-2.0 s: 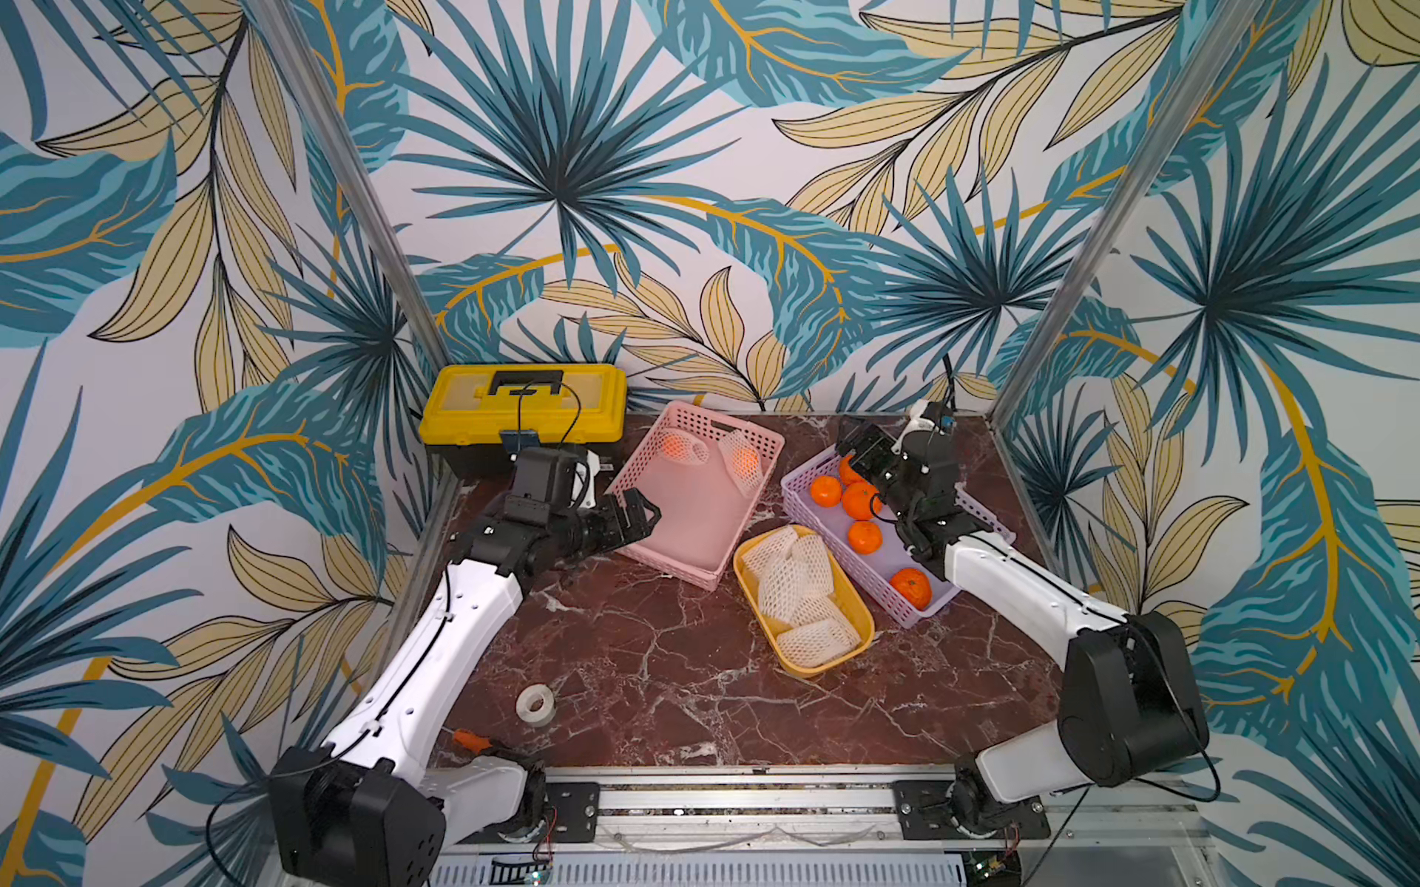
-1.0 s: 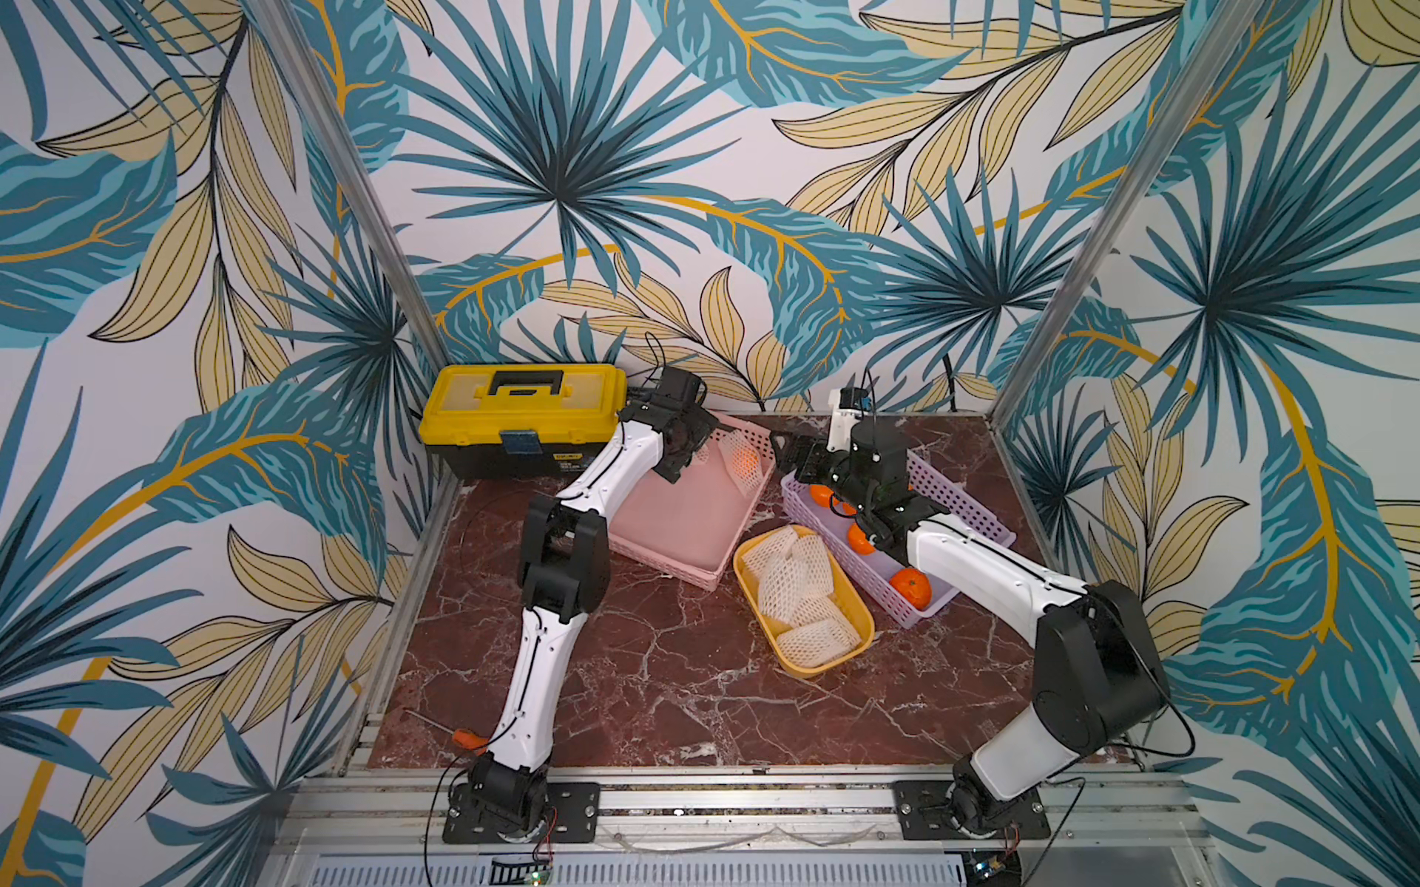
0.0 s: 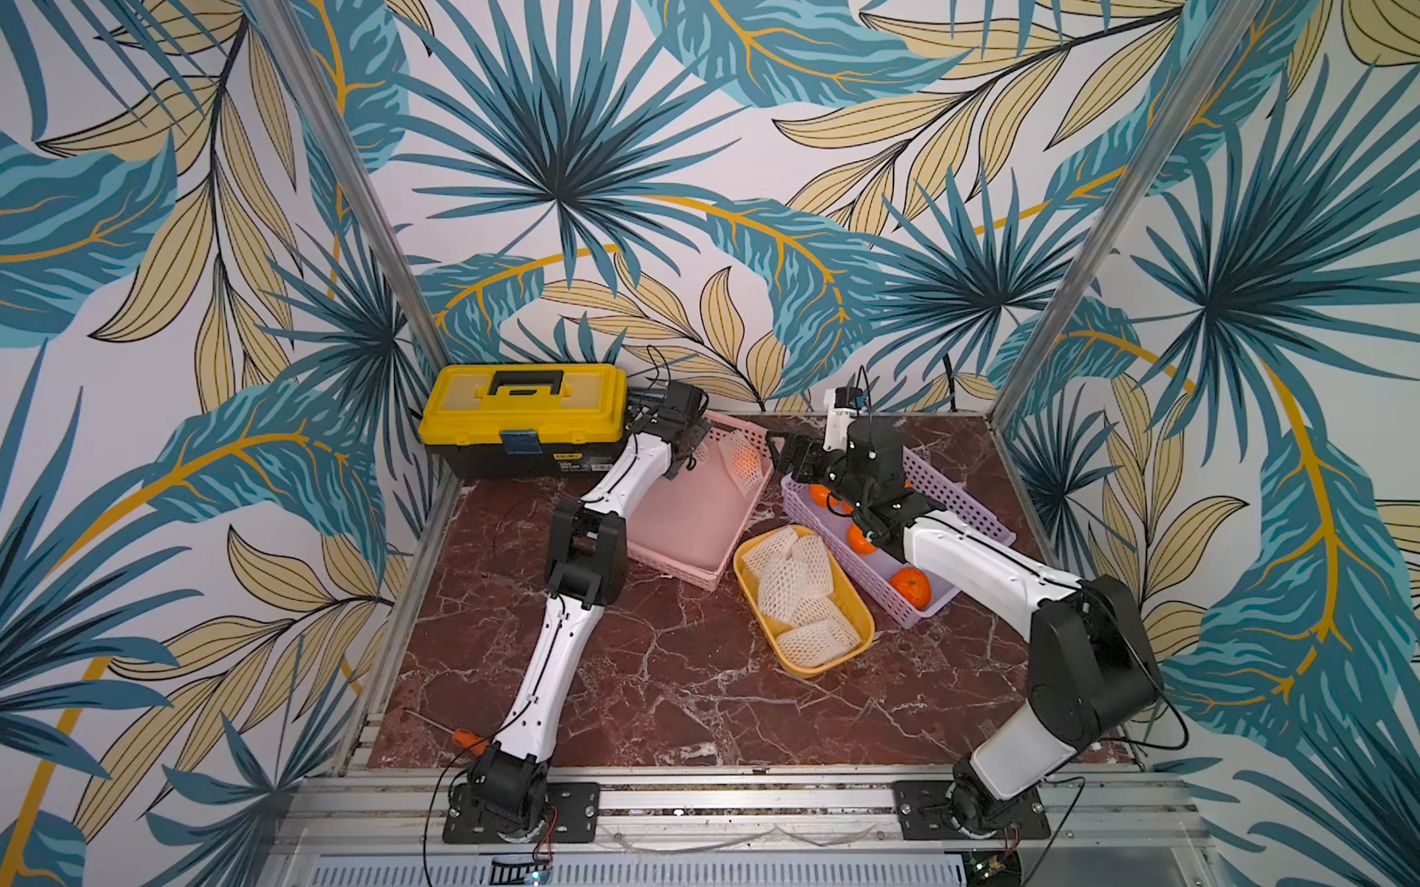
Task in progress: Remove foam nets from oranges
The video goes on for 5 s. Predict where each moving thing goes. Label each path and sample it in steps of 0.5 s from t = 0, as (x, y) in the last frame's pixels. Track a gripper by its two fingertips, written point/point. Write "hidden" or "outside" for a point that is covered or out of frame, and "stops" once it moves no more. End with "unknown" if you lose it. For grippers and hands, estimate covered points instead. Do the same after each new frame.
white foam net: hidden hidden (690, 446) (693, 457) (689, 529) (675, 617) (665, 650) (663, 653) stops
left gripper: (674, 470)/(703, 437) (674, 465)/(701, 437) (676, 459)/(700, 435) (680, 470)/(702, 445) (682, 540)/(705, 514) (662, 625)/(689, 600) (649, 660)/(680, 632) (649, 660)/(682, 630) (641, 653)/(679, 625) (636, 646)/(678, 618) (643, 637)/(685, 602)
right gripper: (768, 435)/(777, 463) (768, 435)/(777, 463) (768, 435)/(777, 463) (768, 435)/(777, 463) (768, 435)/(777, 463) (764, 435)/(774, 465) (760, 438)/(771, 469) (760, 449)/(772, 481) (763, 472)/(777, 505) (752, 514)/(770, 549) (693, 621)/(719, 663)

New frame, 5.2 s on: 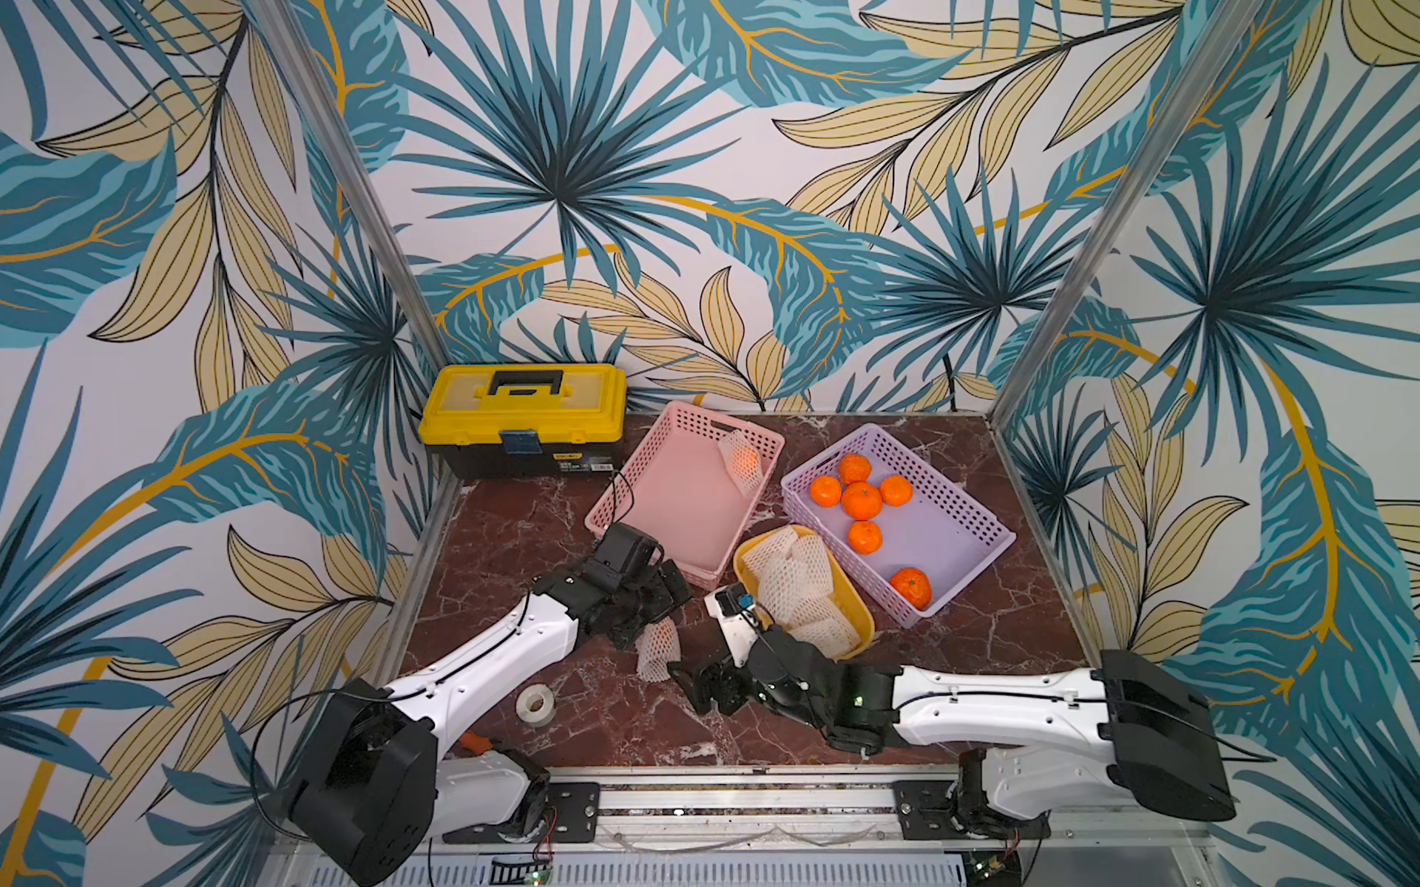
white foam net: (657, 648) (661, 641) (666, 636) (667, 639) (671, 637) (704, 604) (780, 565) (808, 584) (822, 593) (821, 598) (816, 603)
left gripper: (646, 634)/(688, 597) (646, 632)/(690, 592) (646, 631)/(692, 590) (643, 626)/(691, 583) (633, 620)/(681, 570) (621, 625)/(666, 576) (617, 636)/(660, 590) (620, 643)/(660, 598) stops
right gripper: (670, 663)/(699, 707) (650, 661)/(672, 703) (651, 656)/(667, 689) (666, 650)/(675, 671) (681, 642)/(687, 657) (712, 607)/(720, 622) (790, 563)/(796, 576) (830, 583)/(836, 596) (850, 597)/(855, 612) (850, 605)/(856, 620) (846, 612)/(853, 628)

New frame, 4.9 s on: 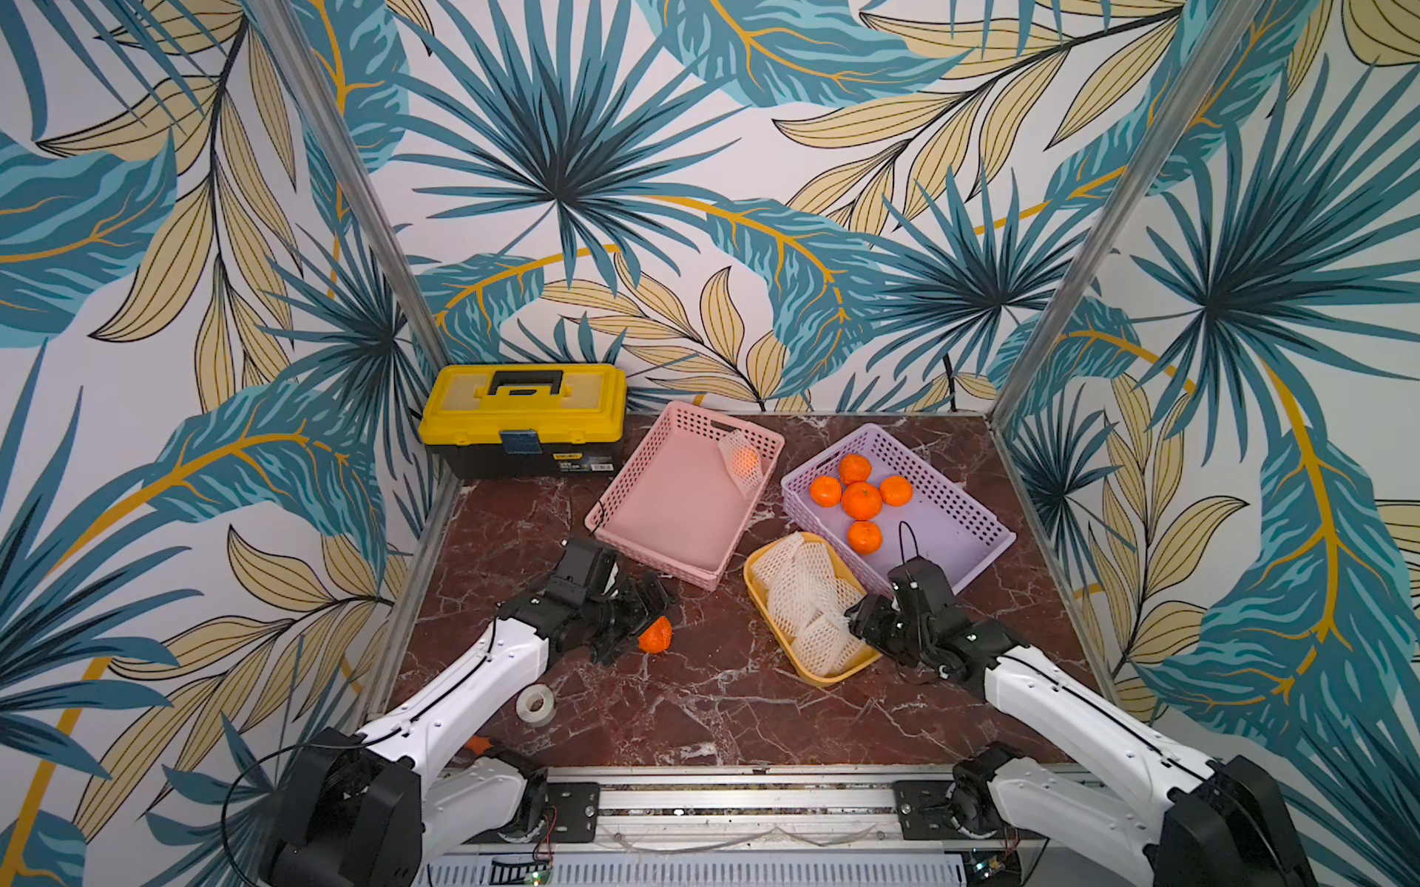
left gripper: (624, 648)/(666, 603) (622, 646)/(664, 603) (620, 647)/(661, 604) (657, 637)/(695, 599) (721, 618)/(757, 588) (772, 619)/(806, 591) (815, 636)/(846, 605) (815, 633)/(837, 613) (815, 625)/(837, 607) (790, 605)/(809, 585) (741, 576)/(754, 553)
right gripper: (845, 612)/(852, 628) (850, 616)/(858, 633) (856, 619)/(865, 638) (858, 617)/(867, 639) (857, 615)/(867, 639) (855, 611)/(867, 637) (852, 606)/(865, 634) (862, 607)/(875, 635) (875, 606)/(888, 635) (858, 597)/(873, 628) (821, 583)/(839, 616)

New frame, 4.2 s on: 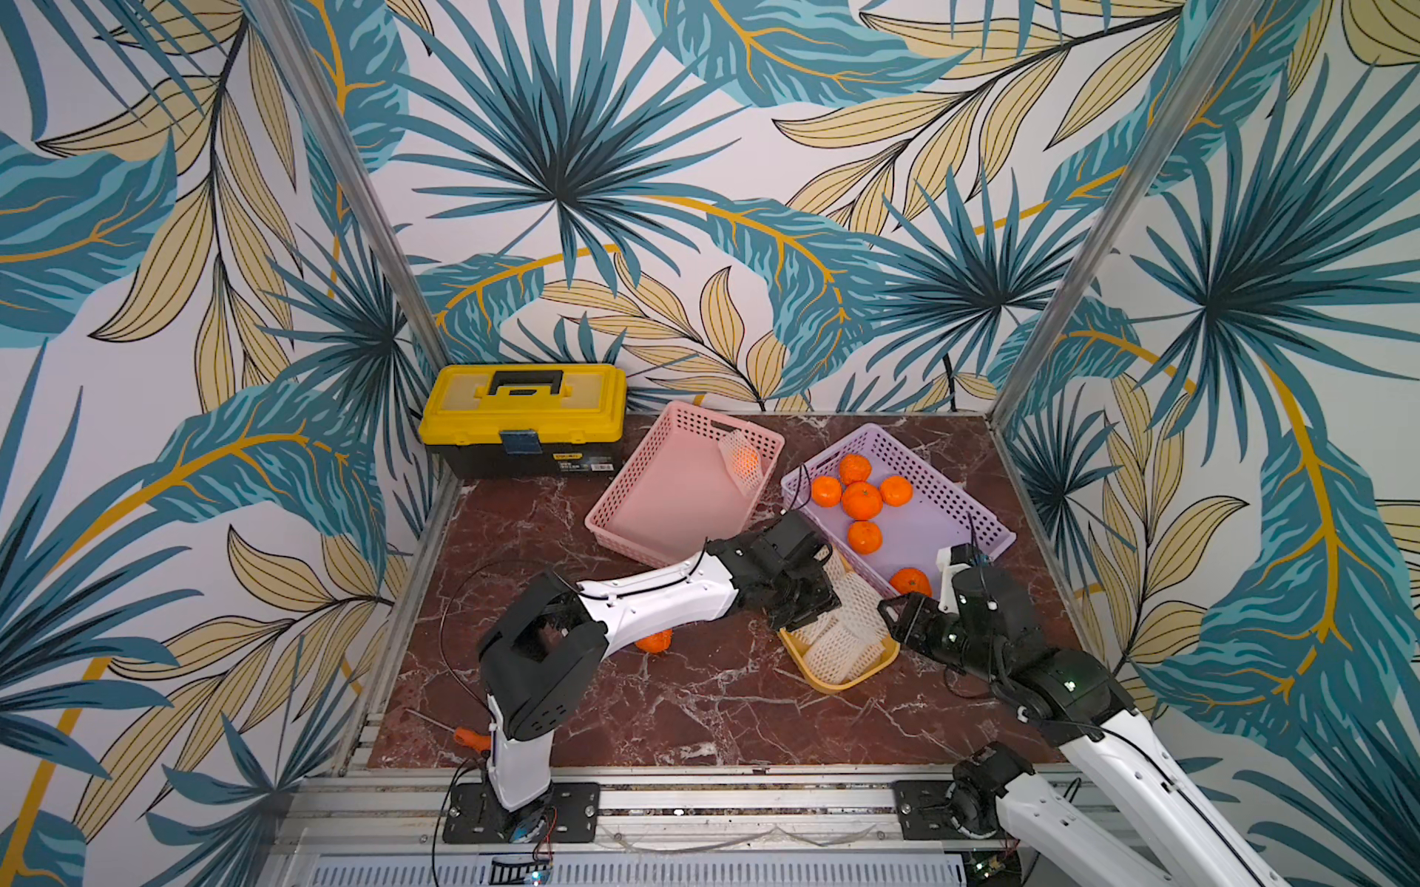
orange: (652, 632) (652, 632) (652, 632) (652, 632) (652, 632) hidden hidden hidden hidden (912, 510) (910, 508)
left gripper: (816, 621)/(839, 603) (768, 592)/(784, 571) (720, 563)/(730, 539) (655, 555)/(666, 530) (566, 578)/(587, 560) stops
right gripper: (879, 605)/(892, 634) (841, 591)/(858, 622) (804, 577)/(824, 610) (741, 579)/(759, 615) (637, 607)/(644, 647) (630, 614)/(643, 658) (722, 575)/(736, 615) (817, 535)/(832, 570) (912, 494)/(928, 525) (909, 485)/(930, 532) (869, 449)/(887, 482)

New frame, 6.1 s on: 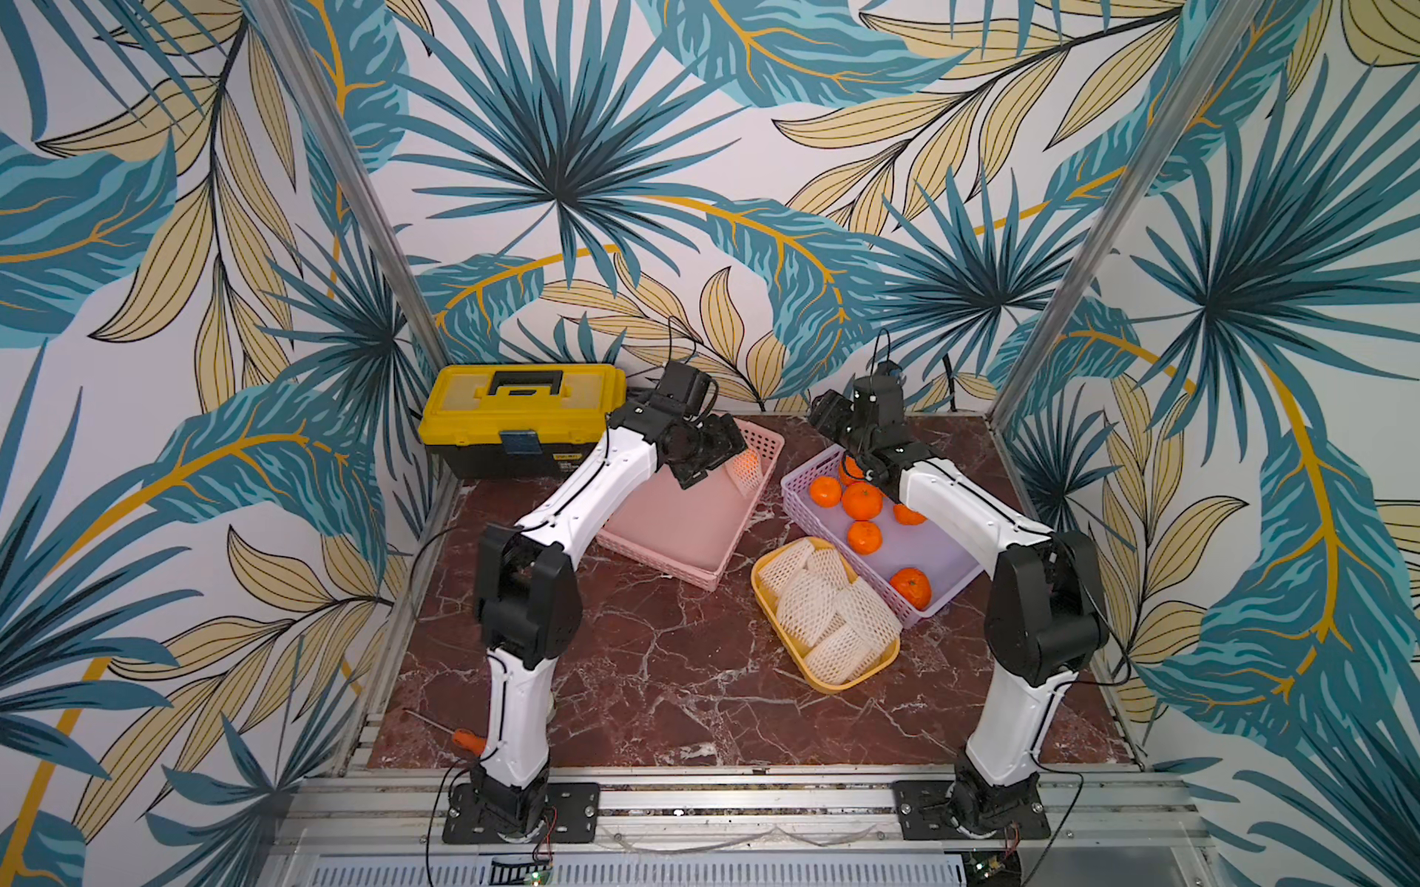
orange in white foam net: (741, 459) (741, 459) (741, 459) (741, 459) (734, 461) (734, 526) (723, 598) (697, 663) (694, 666) (692, 654) (692, 652)
left gripper: (719, 472)/(745, 443) (723, 480)/(759, 455) (723, 479)/(761, 455) (723, 475)/(755, 453) (716, 471)/(745, 449) (714, 535)/(745, 506) (702, 609)/(734, 573) (673, 678)/(706, 635) (668, 683)/(700, 638) (668, 676)/(695, 627) (668, 676)/(695, 623)
right gripper: (814, 404)/(816, 428) (822, 407)/(822, 432) (821, 404)/(821, 429) (819, 402)/(819, 426) (819, 401)/(819, 426) (816, 400)/(817, 426) (799, 416)/(804, 445) (765, 455)/(775, 489) (751, 582)/(777, 622) (716, 669)/(746, 702) (691, 657)/(716, 689)

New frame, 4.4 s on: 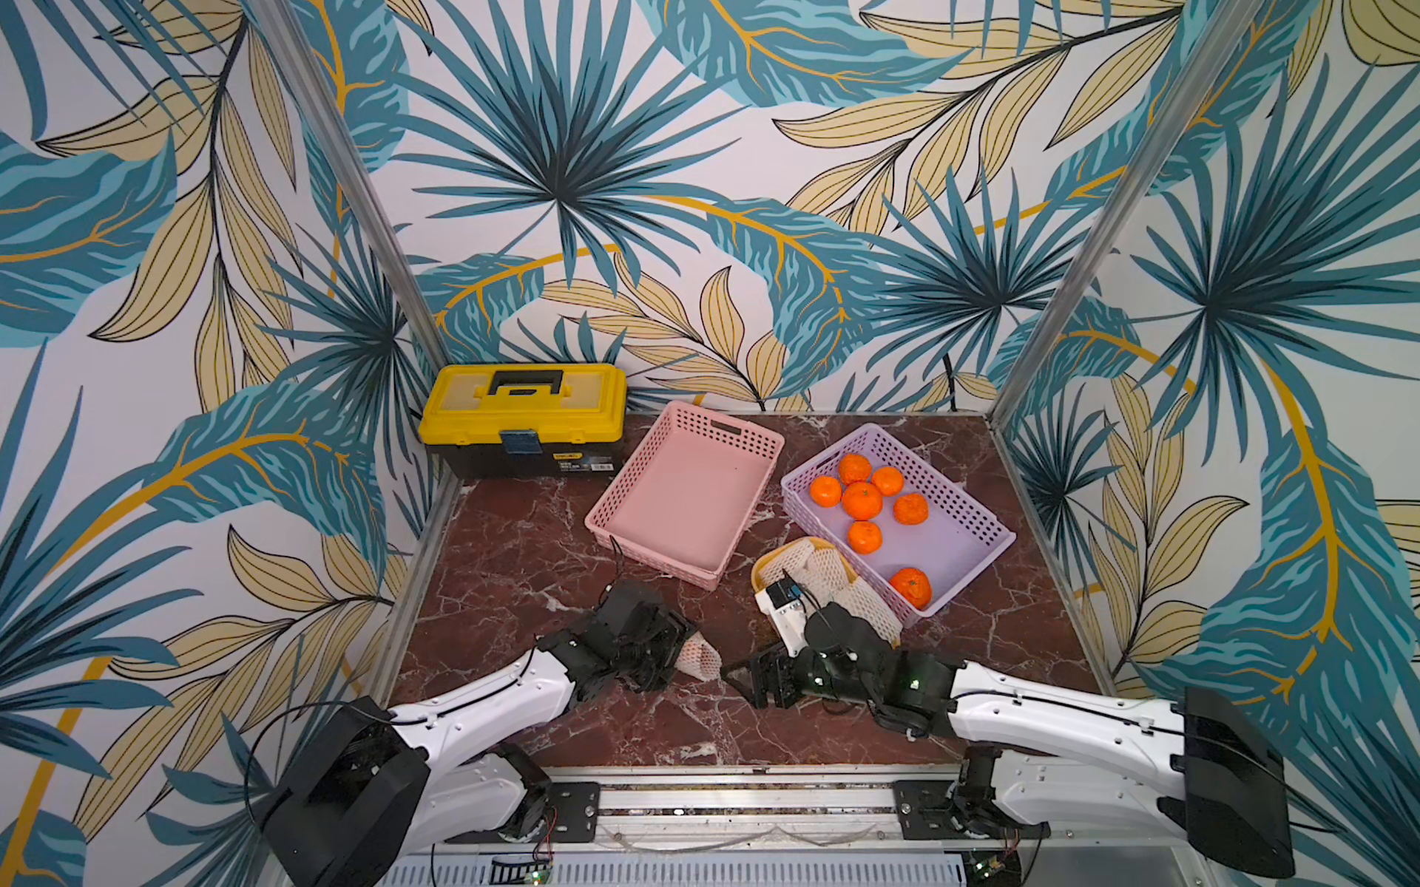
orange in white foam net: (692, 654) (692, 652) (691, 651) (689, 649) (685, 647) (682, 644) (678, 636) (674, 625) stops
right gripper: (723, 672)/(754, 705) (690, 659)/(717, 692) (692, 649)/(712, 678) (695, 640)/(707, 665) (695, 636)/(705, 656) (689, 635)/(701, 656) stops

